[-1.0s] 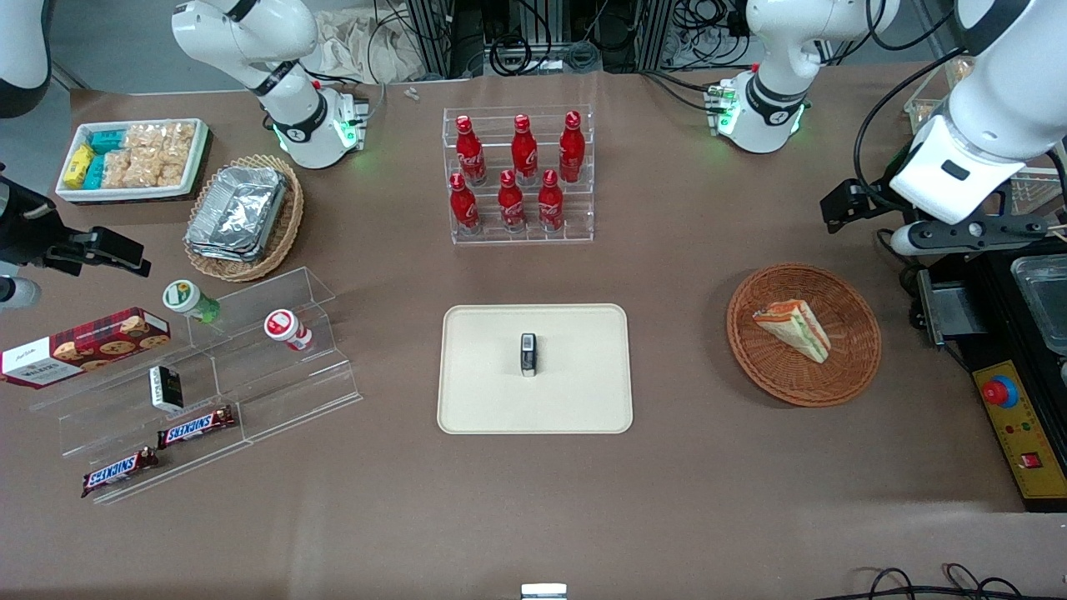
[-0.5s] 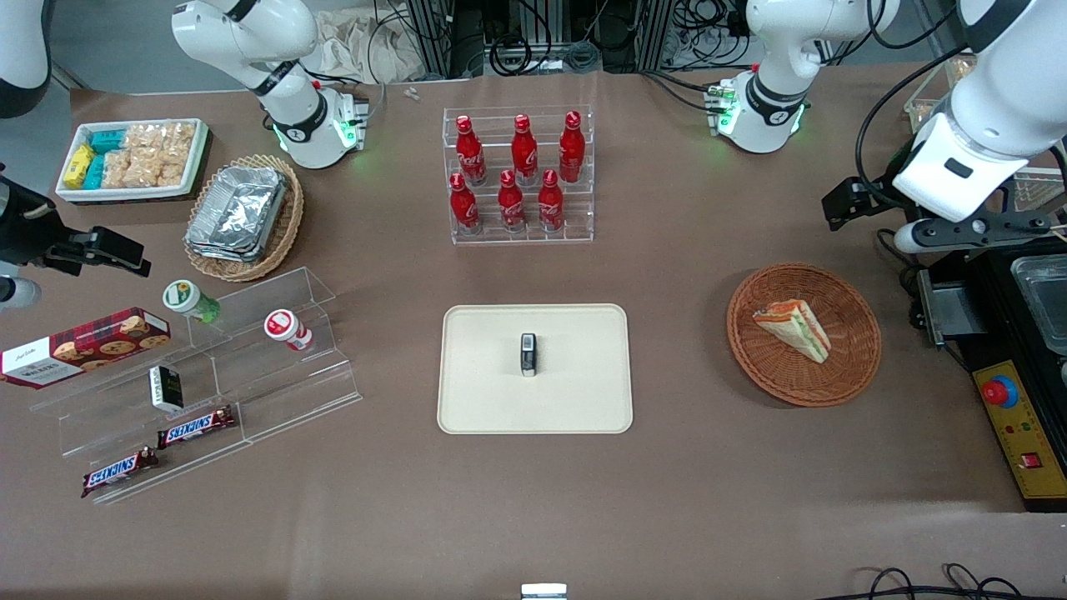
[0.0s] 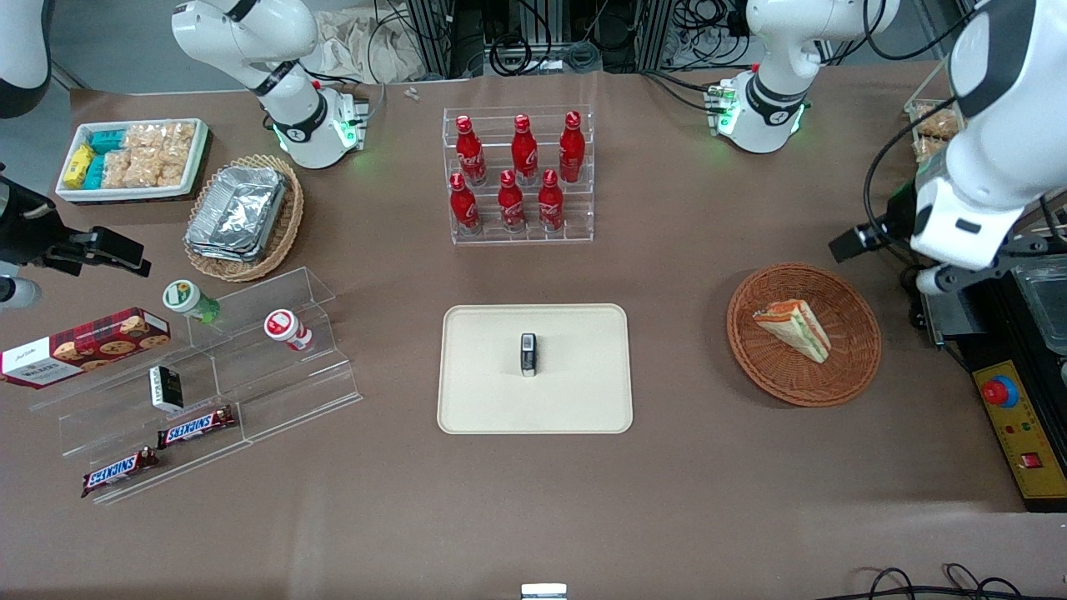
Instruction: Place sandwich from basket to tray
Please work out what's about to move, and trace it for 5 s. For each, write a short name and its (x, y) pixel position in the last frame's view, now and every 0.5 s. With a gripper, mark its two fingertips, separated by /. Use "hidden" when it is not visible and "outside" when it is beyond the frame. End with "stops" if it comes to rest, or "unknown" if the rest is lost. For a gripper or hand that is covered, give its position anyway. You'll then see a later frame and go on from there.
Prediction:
wrapped triangular sandwich: (794, 328) (794, 328) (794, 328) (794, 328) (787, 317) (781, 306) (669, 324) (619, 345) (594, 356) stops
gripper: (838, 261)/(894, 238) (813, 312)/(849, 280) (787, 331)/(813, 297) (777, 338)/(802, 305) (784, 334)/(795, 320) (779, 297)/(788, 292) (655, 295)/(665, 294) (608, 316)/(617, 317) (584, 337)/(594, 338) (582, 346)/(602, 347) (577, 321)/(627, 314)

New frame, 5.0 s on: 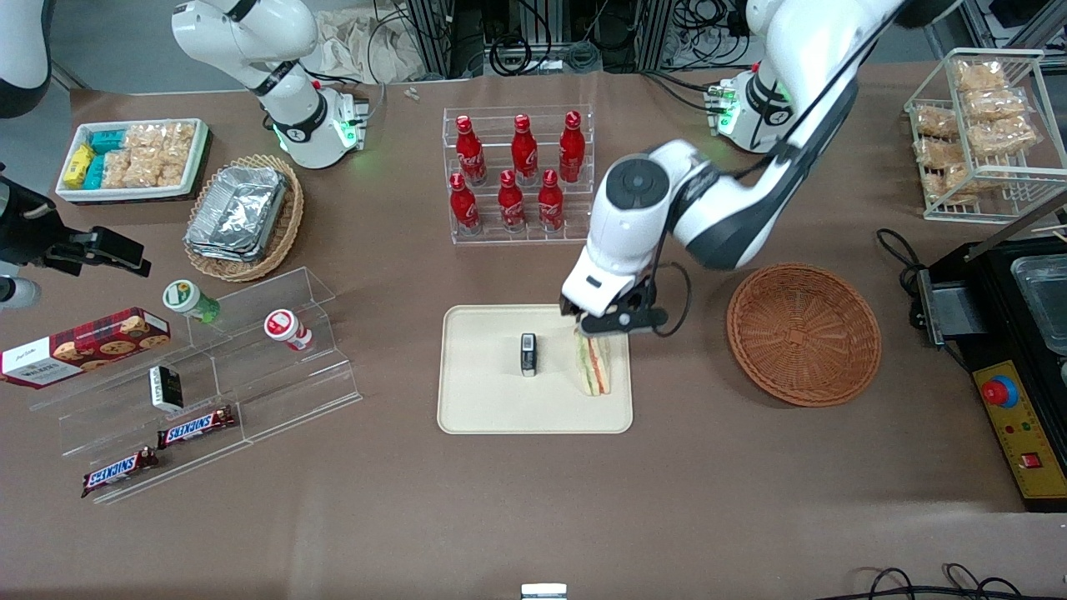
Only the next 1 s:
gripper: (577, 322)/(626, 316) (652, 257)/(711, 249) (827, 227)/(890, 220)

